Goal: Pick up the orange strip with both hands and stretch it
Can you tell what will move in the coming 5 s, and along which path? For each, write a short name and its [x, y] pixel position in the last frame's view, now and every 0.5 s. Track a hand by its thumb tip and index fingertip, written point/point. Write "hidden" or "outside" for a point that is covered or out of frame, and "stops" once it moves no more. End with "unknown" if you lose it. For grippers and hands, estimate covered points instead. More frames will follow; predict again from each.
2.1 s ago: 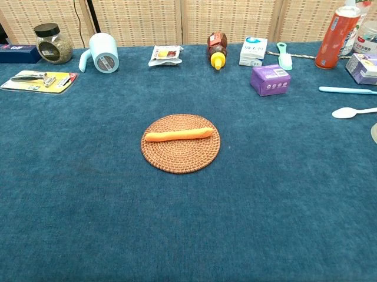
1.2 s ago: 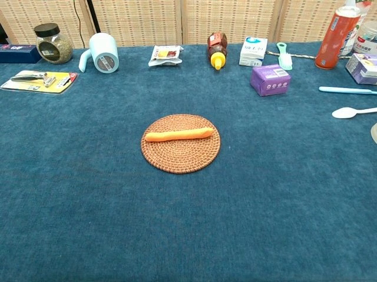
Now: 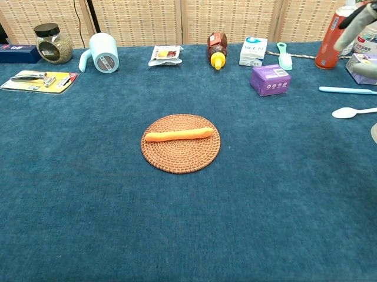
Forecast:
orange clay strip: [180, 135] [180, 135] [180, 135] [180, 135] [180, 135] [180, 135] [180, 135] [180, 133] [178, 126] [172, 104] [170, 74]
right robot hand: [354, 68]/[336, 48] [278, 90]/[268, 73] [232, 110]/[225, 94] [210, 122]/[205, 108] [203, 133]/[201, 120] [200, 138]/[200, 127] [200, 138]/[202, 129] [201, 138]/[205, 130] [199, 134]/[203, 127] [195, 113]/[200, 108] [195, 85]/[202, 80]

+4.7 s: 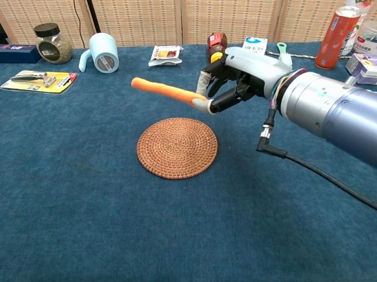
orange clay strip: [169, 92] [171, 62] [173, 51] [169, 47] [171, 49] [176, 52] [179, 52] [180, 51] [181, 48] [179, 46] [176, 43]
right robot hand: [194, 102]/[200, 97] [196, 73]/[203, 69] [196, 61]/[204, 57] [192, 55]/[201, 52] [191, 55]/[200, 52] [194, 57]/[203, 53] [194, 54]/[203, 52] [194, 51]/[204, 49] [194, 47]/[204, 45] [197, 45]/[206, 43] [206, 42]/[214, 40]
left robot hand: outside [39, 35]/[68, 17] [86, 39]/[112, 22] [122, 44]/[146, 26] [137, 48]/[158, 36] [141, 51]/[160, 41] [146, 53]/[161, 44] [148, 53]/[161, 45] [149, 47]/[160, 40] [143, 40]/[153, 36] [130, 32]/[139, 31]

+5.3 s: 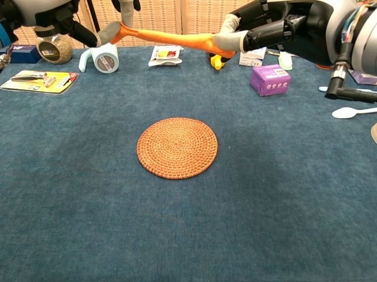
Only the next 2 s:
orange clay strip: [175, 40] [180, 36] [203, 43] [225, 54] [233, 59]
right robot hand: [216, 40]/[224, 38] [230, 44]/[239, 42] [246, 45]/[254, 42] [254, 51]/[262, 48] [259, 53]/[266, 50]
left robot hand: [118, 25]/[127, 26] [96, 1]/[106, 6] outside outside outside

